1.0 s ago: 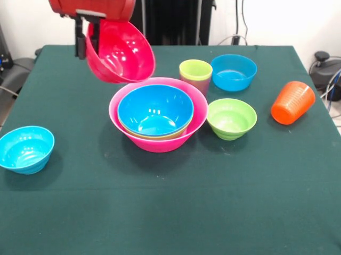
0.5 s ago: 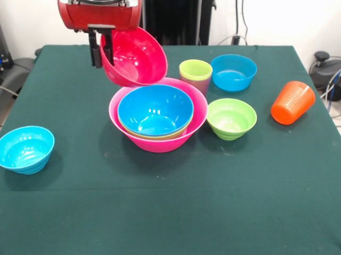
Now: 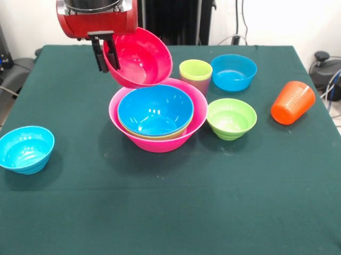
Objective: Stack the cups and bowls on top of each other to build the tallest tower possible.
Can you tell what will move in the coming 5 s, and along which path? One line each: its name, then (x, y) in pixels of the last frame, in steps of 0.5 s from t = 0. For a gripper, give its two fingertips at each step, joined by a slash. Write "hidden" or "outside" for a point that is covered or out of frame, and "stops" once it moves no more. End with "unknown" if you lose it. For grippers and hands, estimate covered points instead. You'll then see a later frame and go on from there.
small red-pink bowl: (138, 58) (154, 61) (160, 69) (161, 75) (166, 75) (175, 77) (178, 82) (176, 84) (167, 82) (156, 77) (154, 71)
gripper: (113, 71)/(113, 71) (132, 76)/(132, 76) (140, 85)/(140, 85) (142, 94)/(142, 94) (147, 95)/(147, 95) (161, 93)/(161, 93) (161, 102)/(161, 102) (160, 103)/(160, 103) (149, 102)/(149, 102) (134, 97)/(134, 97) (133, 90)/(133, 90)

